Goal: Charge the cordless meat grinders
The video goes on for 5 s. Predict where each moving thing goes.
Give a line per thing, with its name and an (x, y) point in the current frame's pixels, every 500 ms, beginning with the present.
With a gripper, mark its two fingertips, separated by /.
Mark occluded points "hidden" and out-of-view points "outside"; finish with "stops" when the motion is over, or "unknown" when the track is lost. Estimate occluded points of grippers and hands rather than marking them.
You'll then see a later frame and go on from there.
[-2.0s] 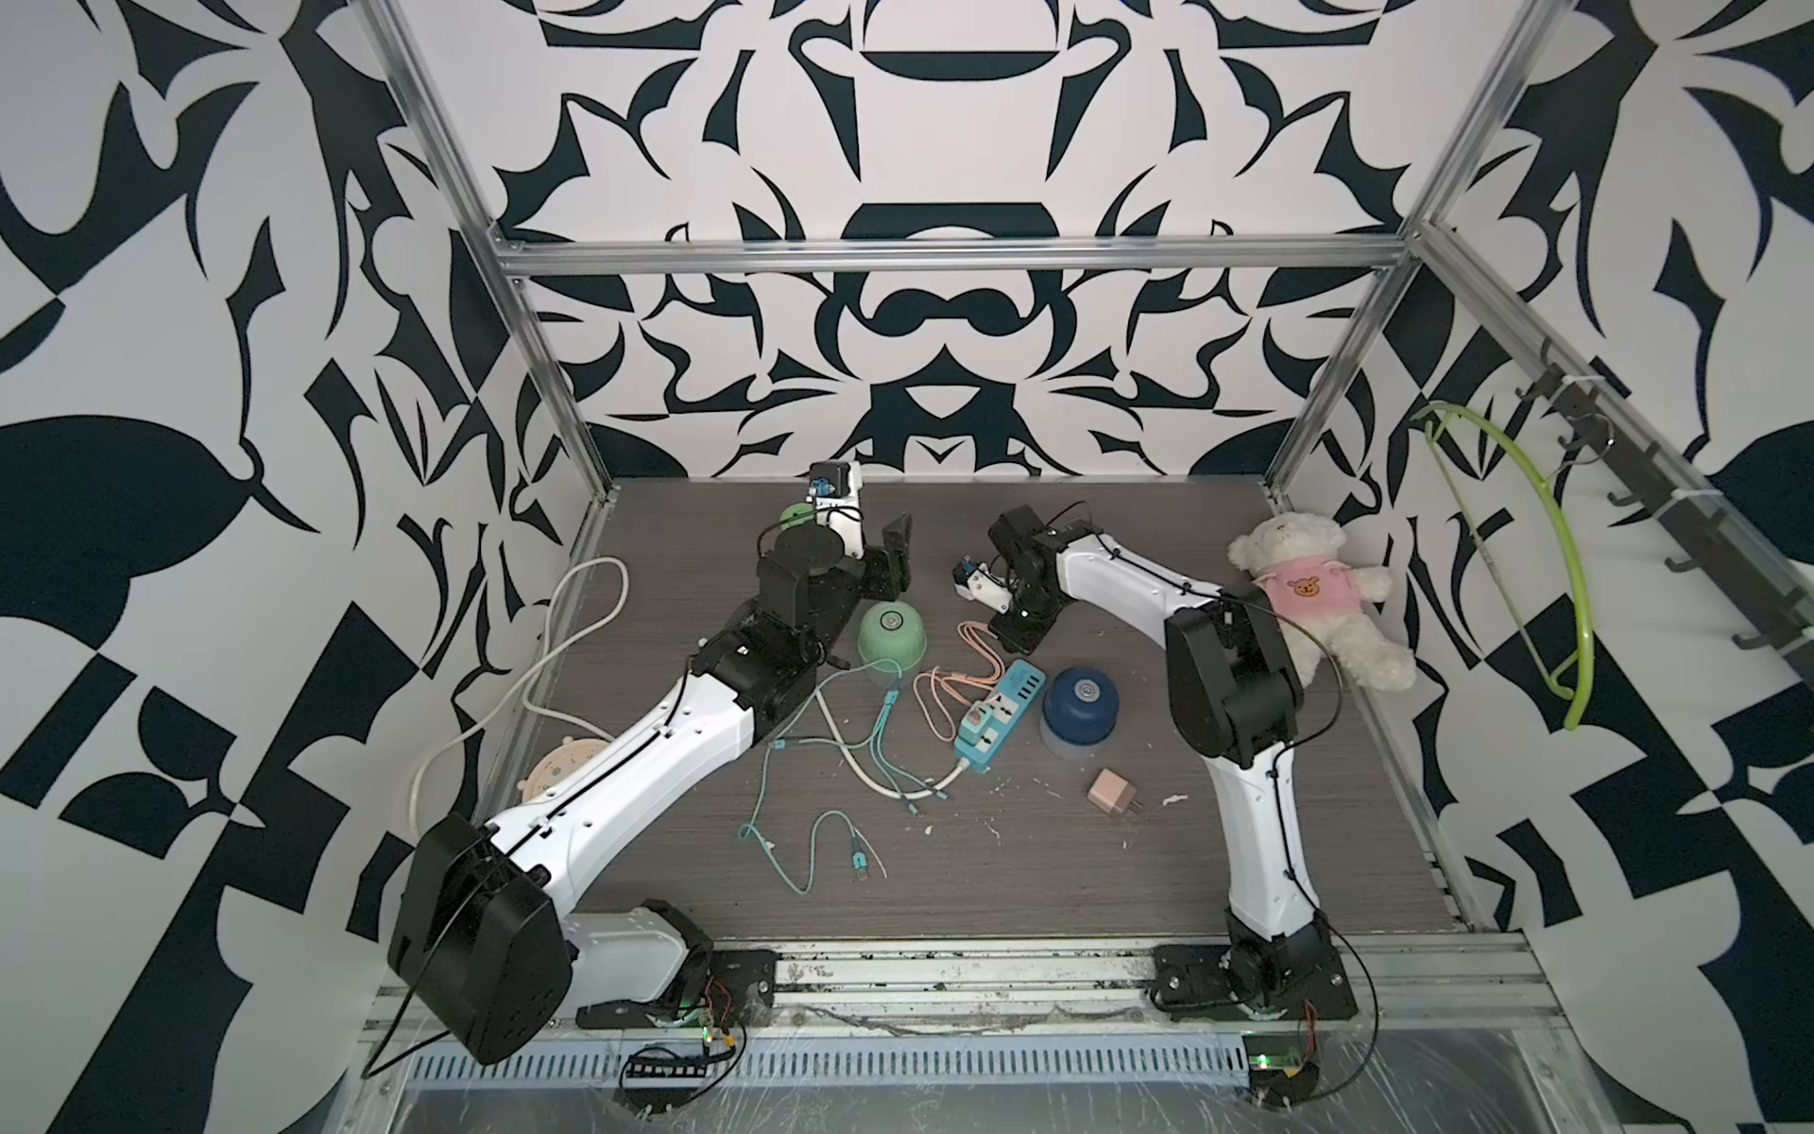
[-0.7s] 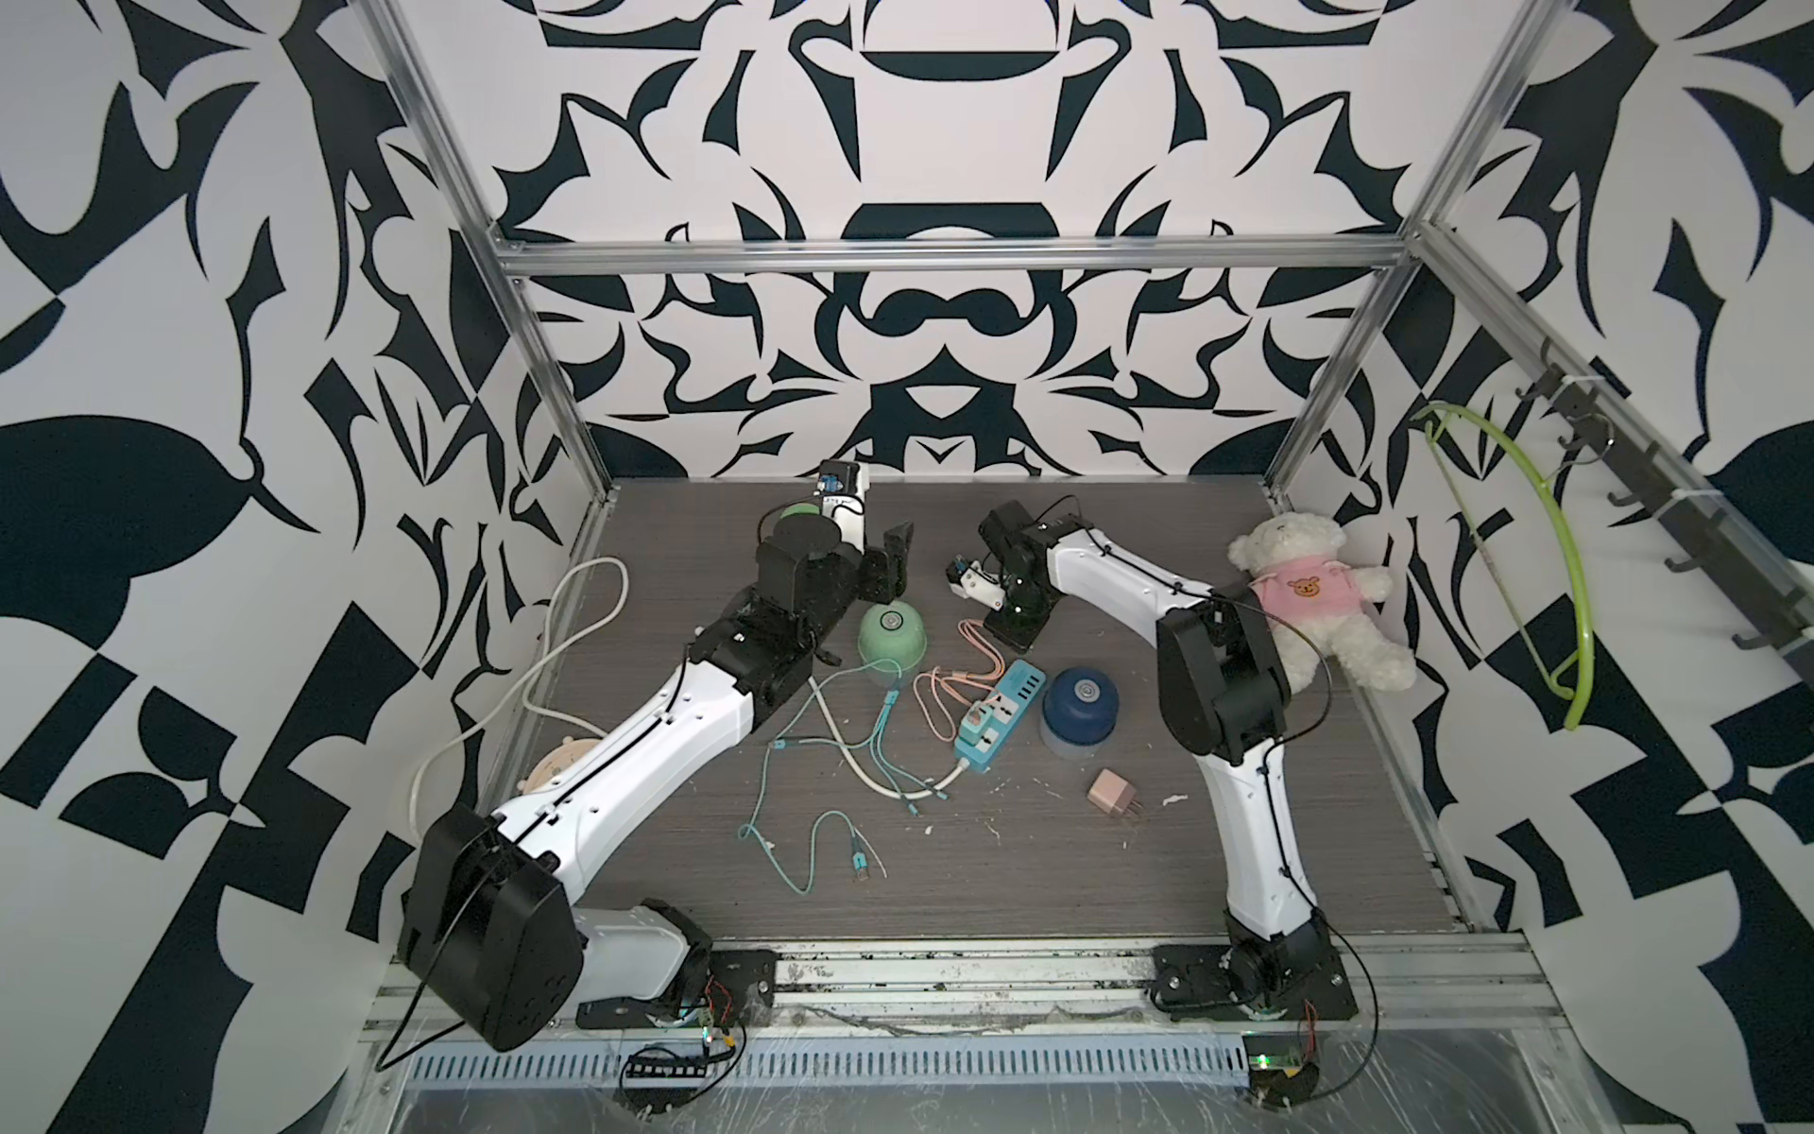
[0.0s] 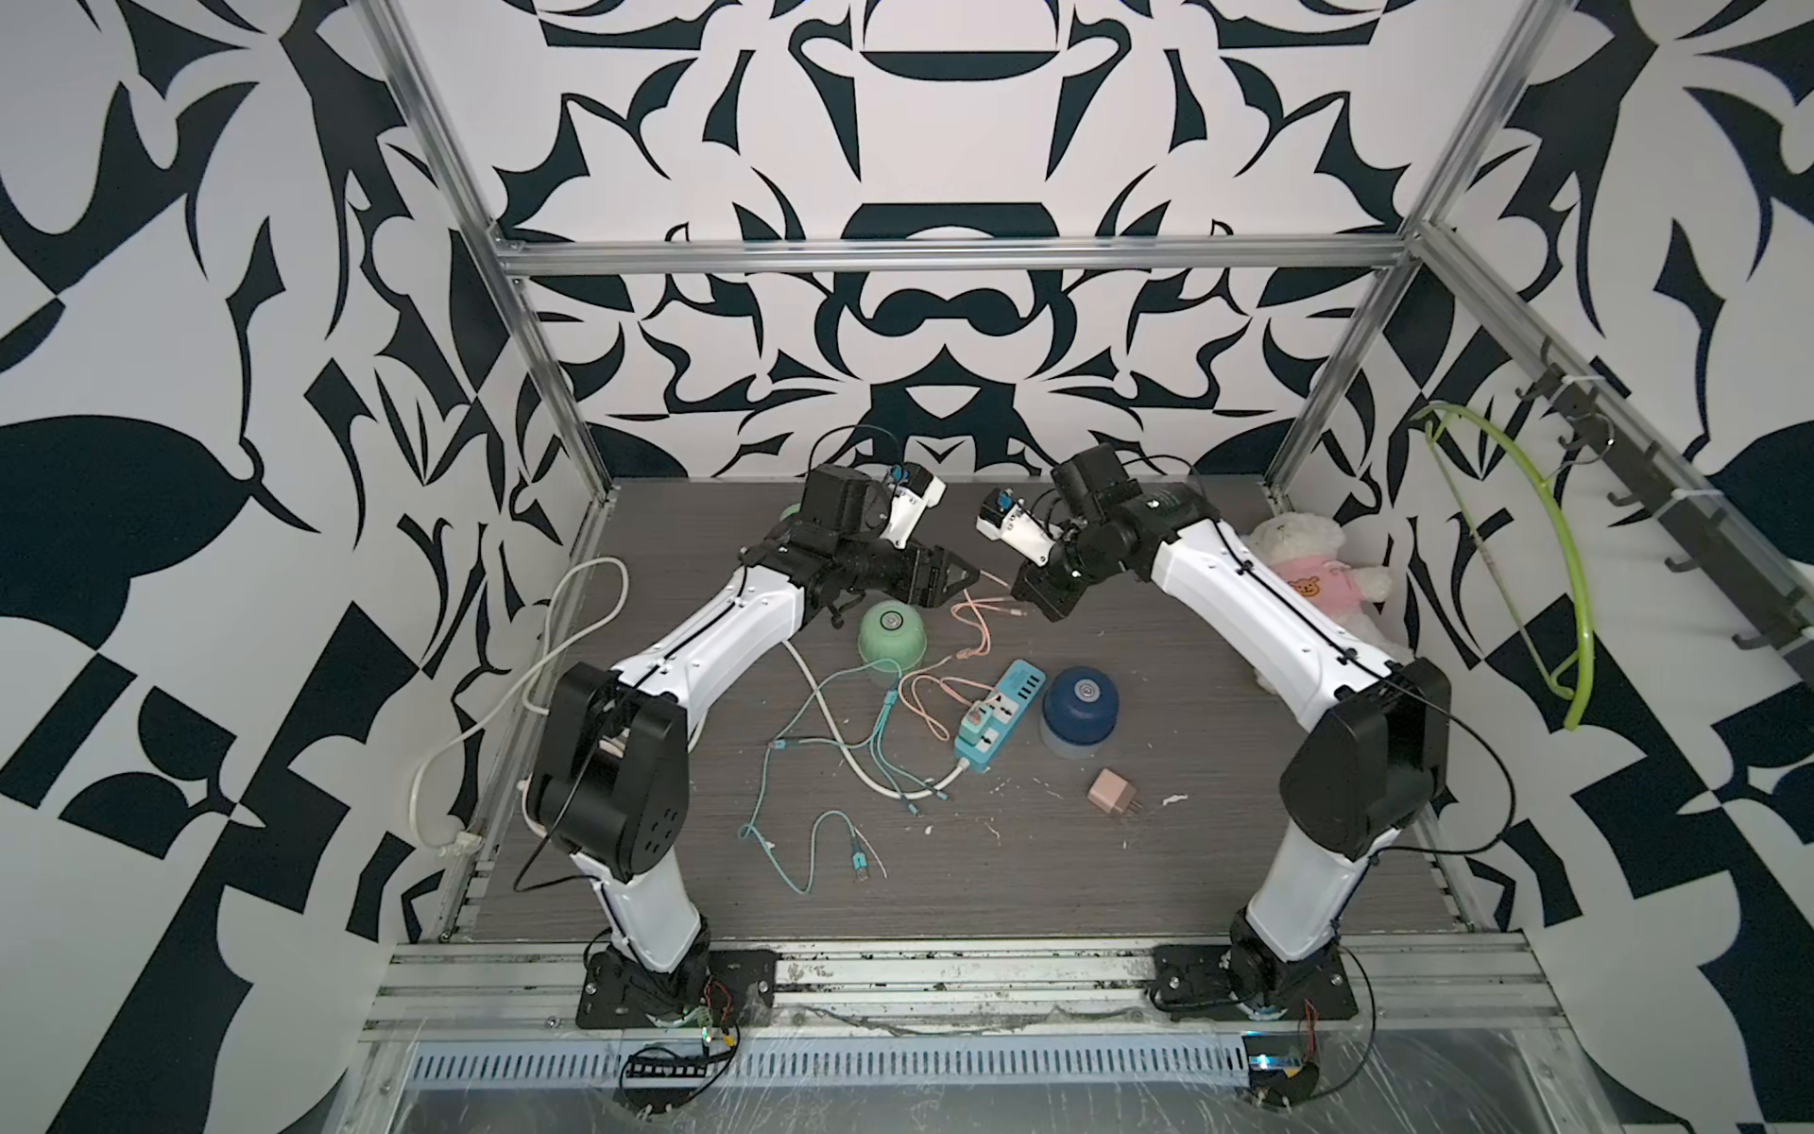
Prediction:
left gripper: (975, 570)/(966, 584) (978, 587)/(969, 595) (981, 581)/(975, 590) (984, 576)/(981, 584) (995, 581)/(992, 589) (995, 578)/(993, 586) (999, 576)/(995, 586) (1008, 580)/(999, 596) (1025, 586)/(1017, 599) stops
right gripper: (1012, 590)/(1020, 598) (1003, 587)/(1012, 595) (1009, 578)/(1020, 593) (1069, 527)/(1085, 550) (1041, 525)/(1062, 553) (1035, 539)/(1049, 563) (1035, 543)/(1047, 558) (1031, 552)/(1037, 560) (1017, 570)/(1023, 578) stops

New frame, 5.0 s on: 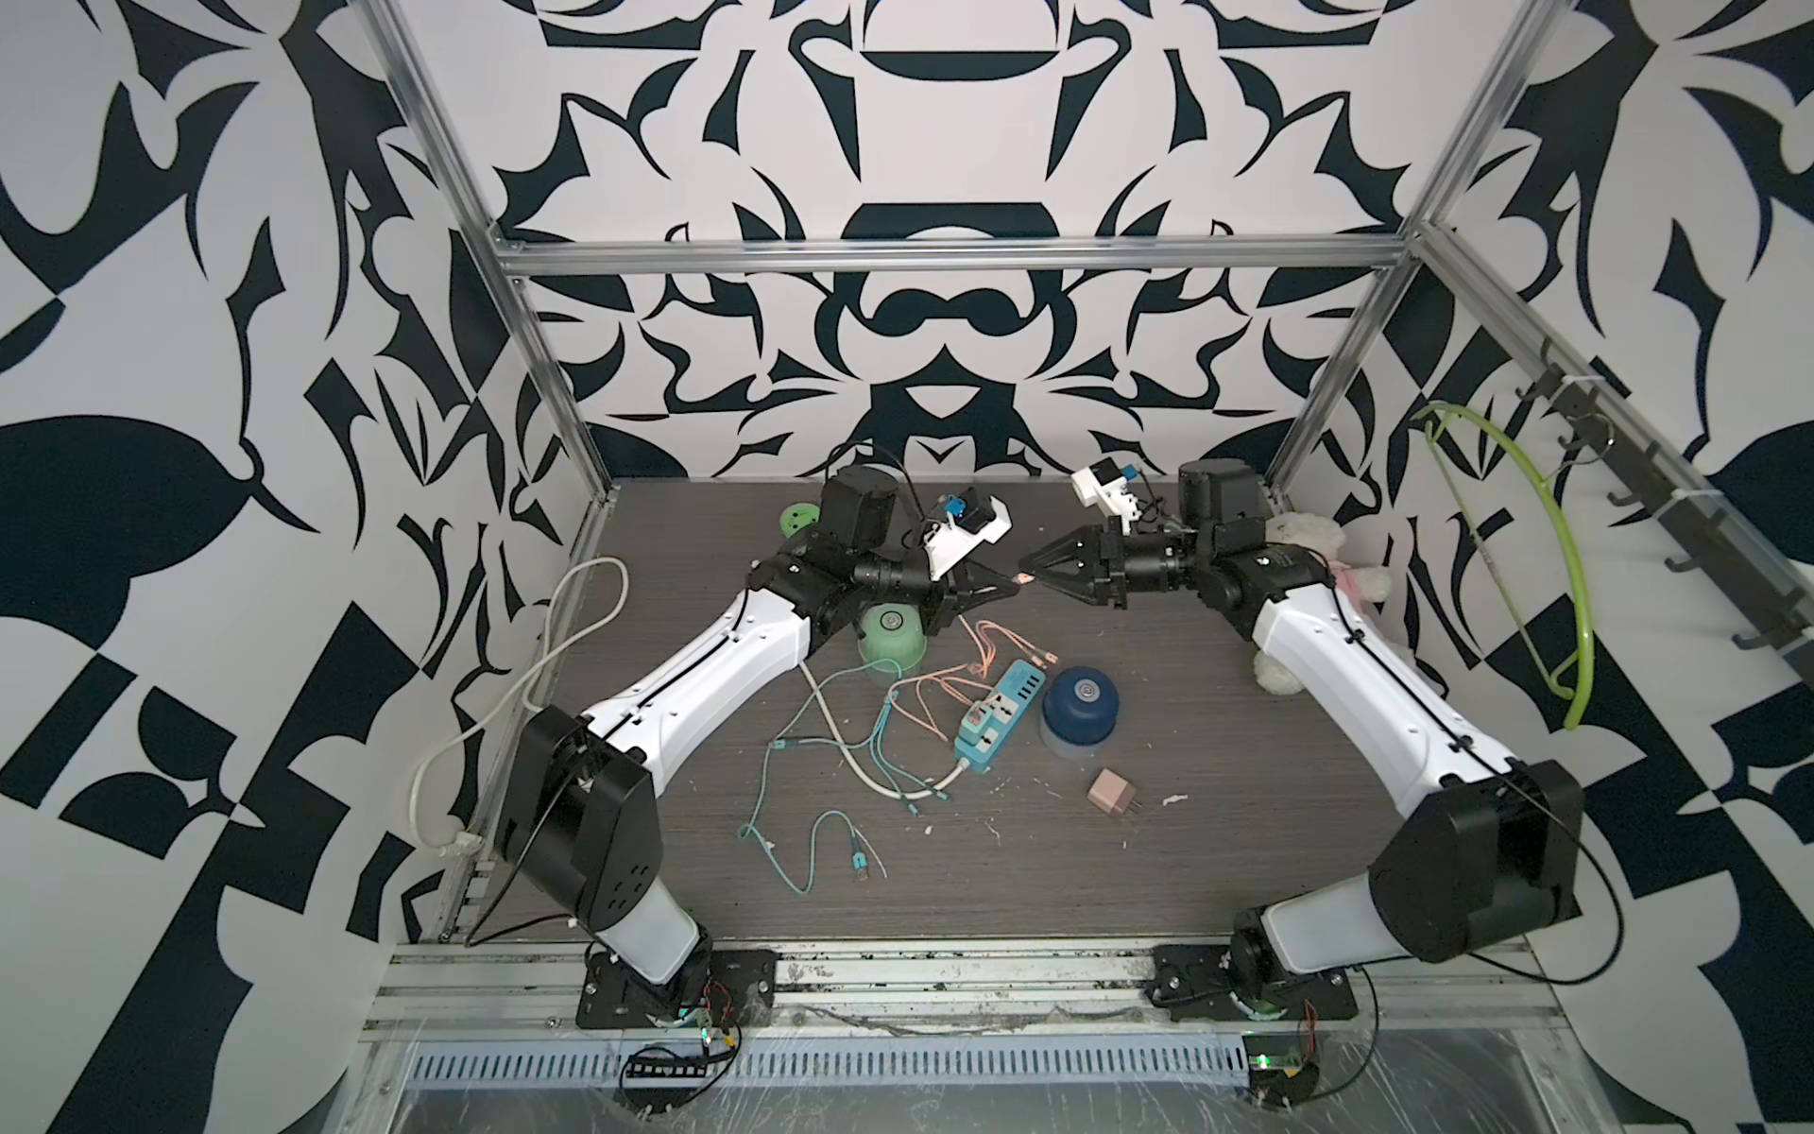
left gripper: (1020, 584)/(1015, 593) (1024, 589)/(1018, 598) (1029, 581)/(1023, 589) (1029, 578)/(1023, 586) (1029, 573)/(1023, 581) (1020, 587)/(1017, 596) (1013, 603)/(1010, 612) (1007, 607)/(1004, 615) (1001, 607)/(998, 615) (997, 611)/(994, 620) (994, 620)/(991, 629)
right gripper: (1017, 564)/(1026, 573) (1021, 572)/(1026, 581) (1023, 567)/(1029, 575) (1023, 561)/(1032, 573) (1020, 556)/(1032, 573) (1097, 605)/(1120, 627) (1123, 713)/(1138, 733) (1103, 717)/(1107, 741) (1083, 710)/(1088, 735) (1078, 709)/(1084, 734) (1090, 717)/(1099, 742)

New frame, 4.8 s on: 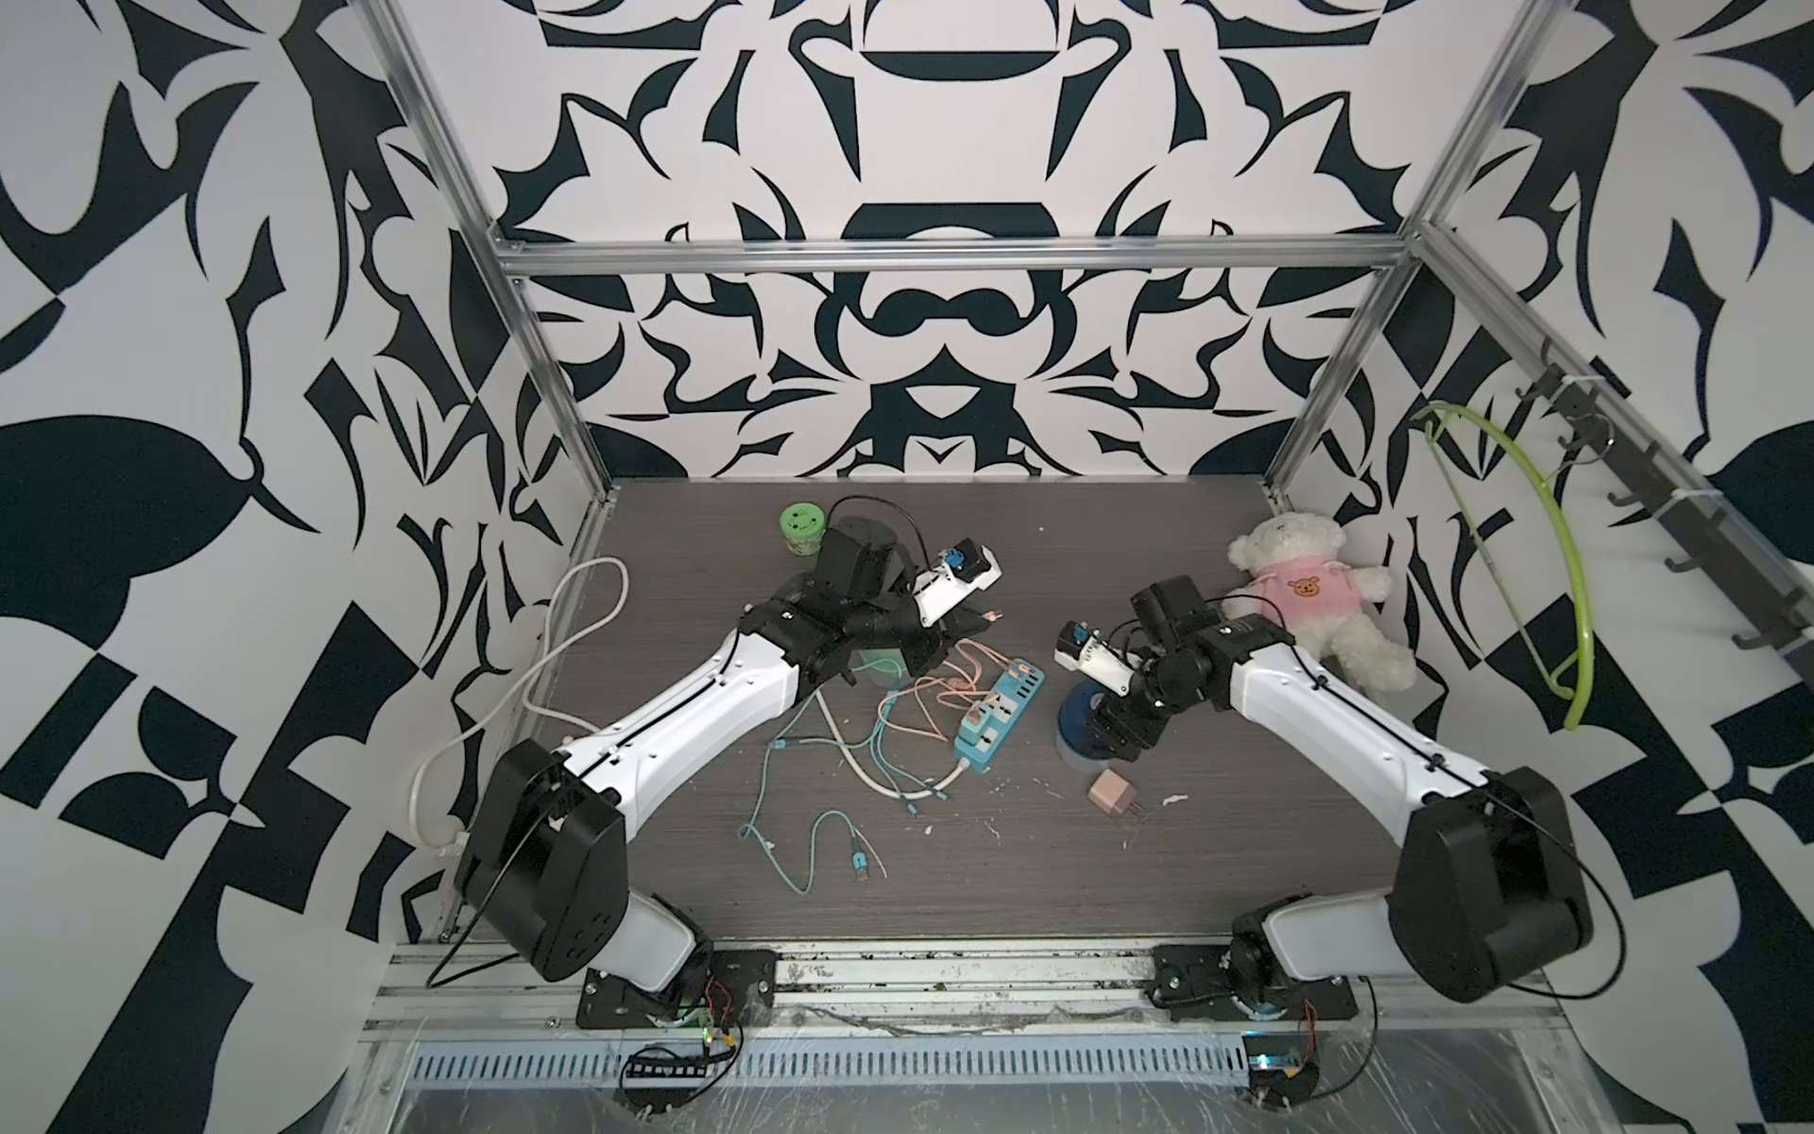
left gripper: (992, 618)/(989, 627) (998, 624)/(995, 632) (1032, 644)/(1029, 652) (1060, 688)/(1057, 697) (1066, 702)/(1063, 710) stops
right gripper: (1091, 717)/(1100, 743) (1088, 717)/(1097, 740) (1156, 621)/(1173, 644) (1121, 663)/(1157, 696) (1116, 672)/(1145, 708) stops

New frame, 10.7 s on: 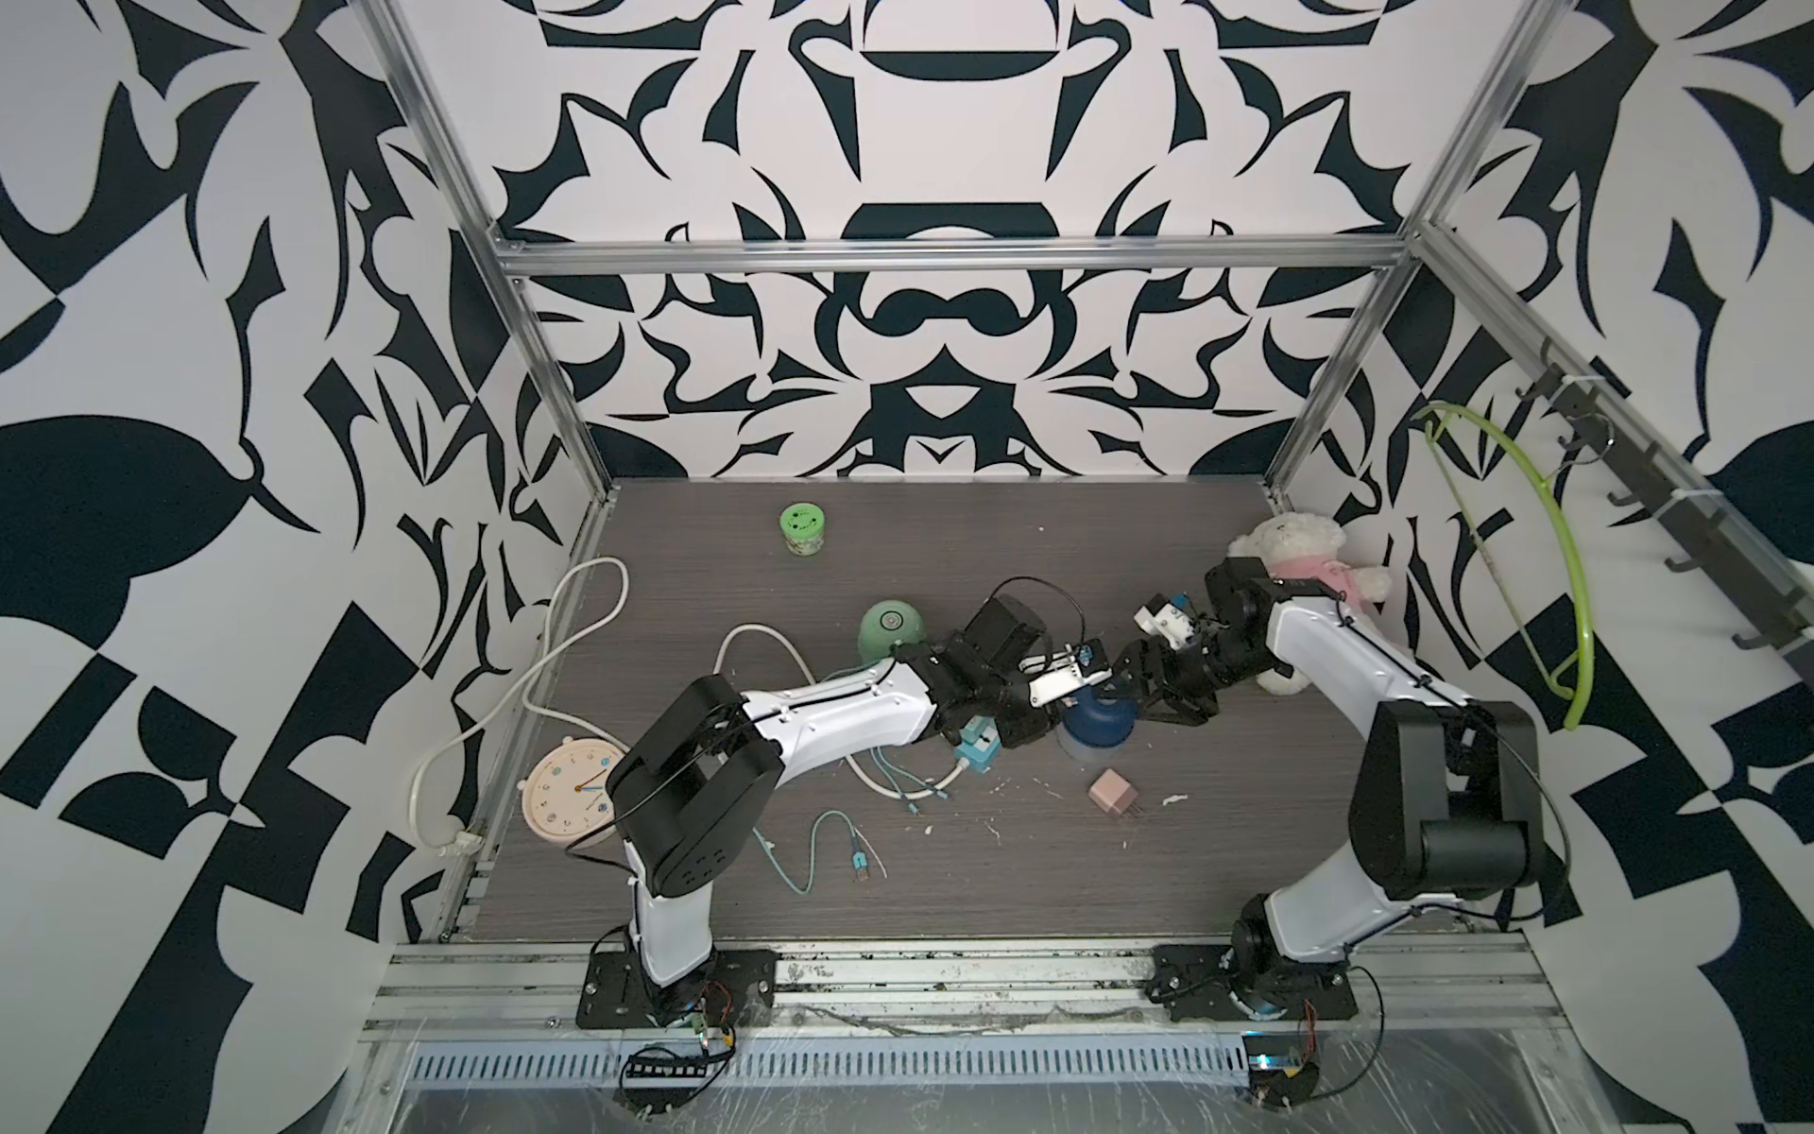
left gripper: (1063, 709)/(1060, 717) (1066, 709)/(1063, 717) (1071, 712)/(1069, 720) (1073, 710)/(1071, 718) (1078, 704)/(1075, 713) (1083, 699)/(1081, 707) (1093, 692)/(1088, 707) (1076, 665)/(1069, 685) (1018, 611)/(1007, 627) (959, 557)/(944, 568) (923, 524)/(906, 533)
right gripper: (1108, 669)/(1134, 706) (1111, 669)/(1134, 706) (1114, 666)/(1139, 703) (1116, 666)/(1141, 703) (1118, 662)/(1143, 699) (1121, 659)/(1147, 696) (1121, 659)/(1145, 696) (1118, 681)/(1142, 715) (1114, 731)/(1140, 758) (1110, 781)/(1138, 802) (1103, 806)/(1131, 823)

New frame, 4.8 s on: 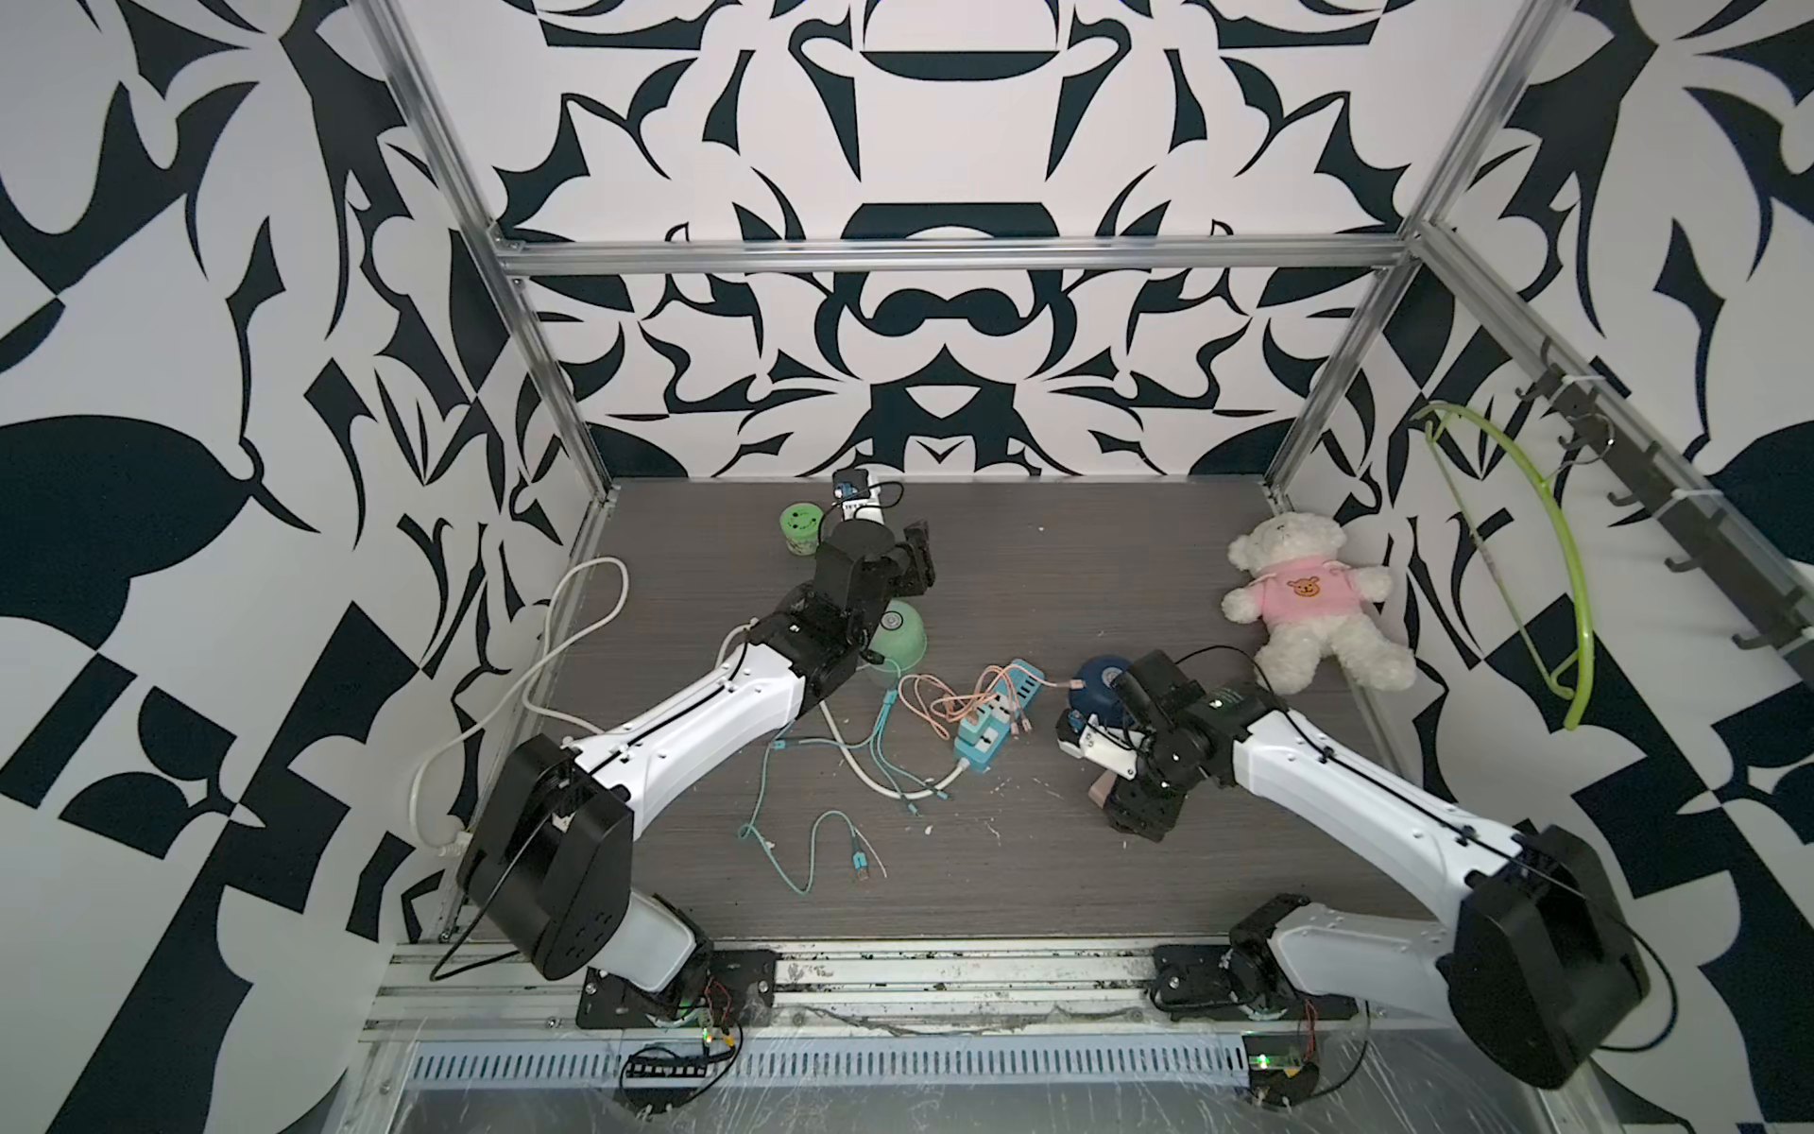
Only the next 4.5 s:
pink USB charger plug: (1111, 791) hidden (1100, 774) (1064, 690) (1038, 636) (1029, 627) (1010, 612) (958, 581) (985, 625) (1006, 661)
left gripper: (924, 524)/(907, 533) (922, 524)/(905, 533) (921, 534)/(904, 540) (989, 561)/(970, 582) (1035, 612)/(1016, 629) (1033, 609)/(1019, 628) (1019, 600)/(1004, 618) (966, 567)/(952, 590) (995, 616)/(978, 631) (1017, 655)/(998, 663)
right gripper: (1108, 811)/(1137, 828) (1096, 799)/(1122, 816) (1094, 788)/(1113, 777) (1060, 704)/(1077, 687) (1032, 654)/(1050, 636) (1022, 648)/(1042, 628) (1028, 637)/(1049, 627) (1091, 618)/(1108, 655) (1110, 627)/(1126, 661) (1125, 635)/(1139, 666)

